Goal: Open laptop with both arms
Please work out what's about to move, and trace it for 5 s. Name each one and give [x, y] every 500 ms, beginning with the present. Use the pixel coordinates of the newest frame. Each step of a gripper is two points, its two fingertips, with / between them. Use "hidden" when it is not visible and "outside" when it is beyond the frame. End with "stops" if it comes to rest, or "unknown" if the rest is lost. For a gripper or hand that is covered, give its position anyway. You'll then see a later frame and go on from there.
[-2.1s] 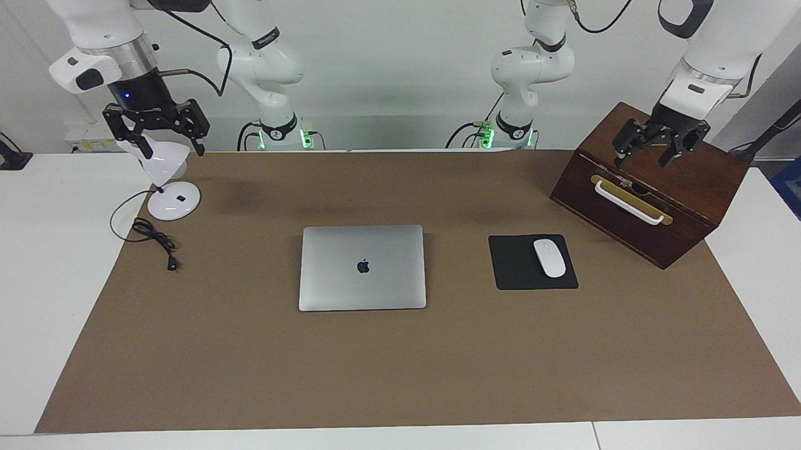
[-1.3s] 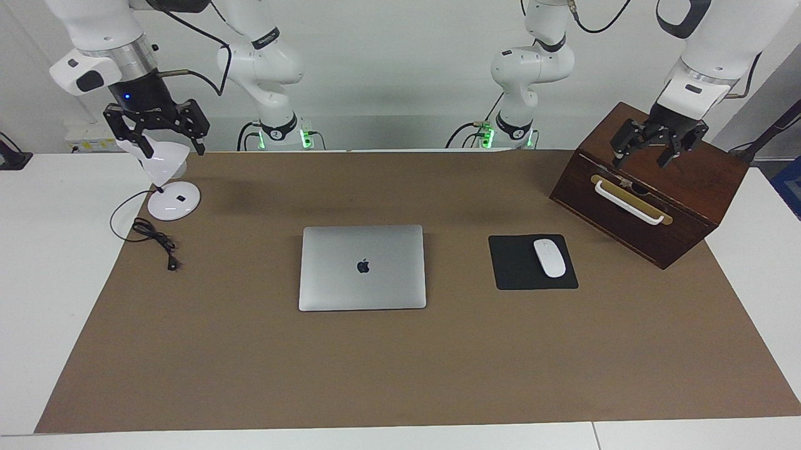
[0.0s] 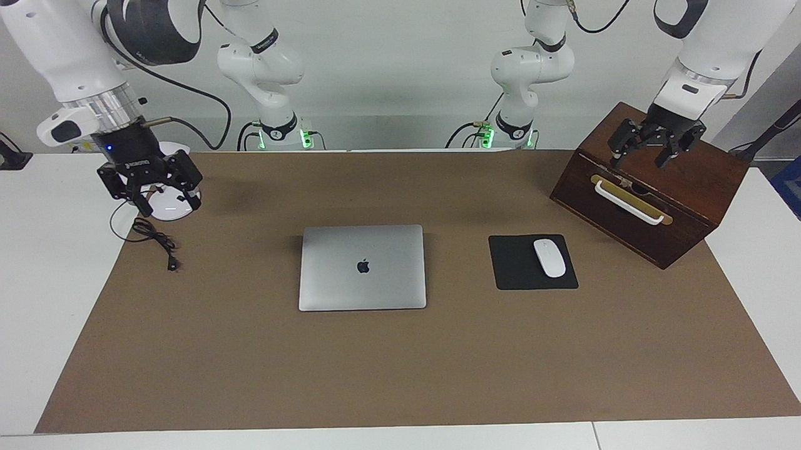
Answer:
robot's left gripper: [617, 164]/[658, 163] [617, 164]/[658, 163] [617, 164]/[658, 163] [621, 167]/[648, 166] [628, 174]/[629, 174] [623, 176]/[623, 176] [588, 191]/[589, 191] [536, 202]/[536, 202] [496, 208]/[497, 208] [456, 222]/[456, 222] [436, 221]/[436, 222]
robot's right gripper: [153, 218]/[196, 211] [208, 231]/[236, 227] [261, 224]/[283, 221] [272, 223]/[287, 224] [295, 224]/[306, 228] [300, 229]/[312, 236] [297, 235]/[310, 242] [298, 240]/[311, 248] [313, 244]/[325, 251] stops

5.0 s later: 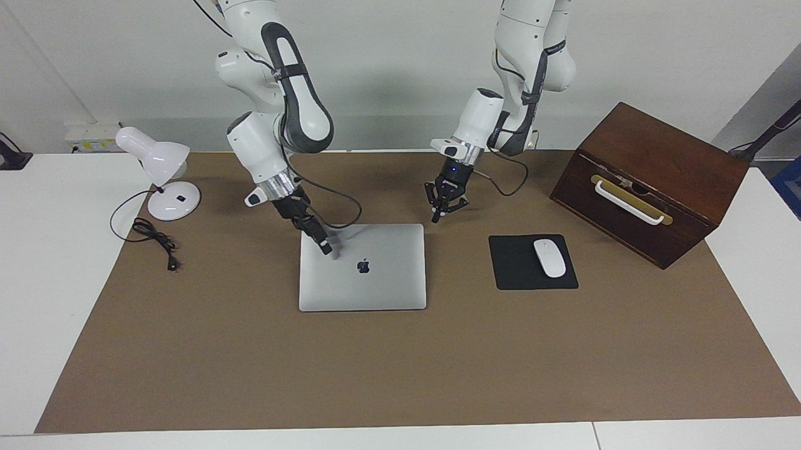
robot's left gripper: [435, 222]/[435, 222] [420, 228]/[420, 229] [415, 232]/[415, 232] [410, 234]/[410, 234] stops
robot's right gripper: [316, 245]/[328, 253] [314, 247]/[325, 254] [312, 248]/[323, 256] [310, 250]/[321, 257] [307, 254]/[318, 260] [312, 262]/[322, 267] [317, 269]/[328, 274] [320, 281]/[331, 285] [317, 286]/[327, 289] [326, 284]/[338, 286] [369, 254]/[380, 251]

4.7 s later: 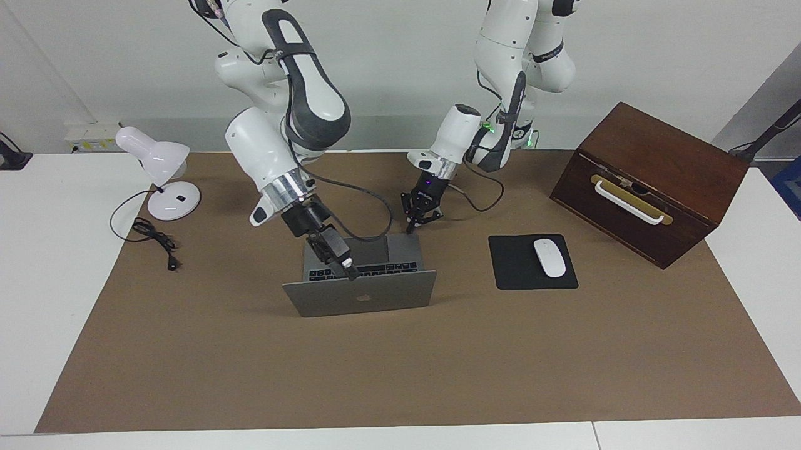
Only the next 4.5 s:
robot's left gripper: [408, 233]/[409, 233] [409, 233]/[409, 233] [410, 234]/[410, 234] [412, 234]/[413, 234] [414, 231]/[414, 231] [431, 216]/[432, 217] [447, 203]/[447, 203] [487, 185]/[488, 185] [540, 176]/[541, 176] [583, 170]/[599, 172]
robot's right gripper: [348, 274]/[360, 274] [361, 245]/[370, 237] [305, 237]/[327, 206] [220, 258]/[263, 238] [174, 229]/[223, 220] [173, 197]/[218, 197] [151, 191]/[199, 189] [150, 176]/[199, 174] [149, 172]/[198, 170] [152, 170]/[200, 168]

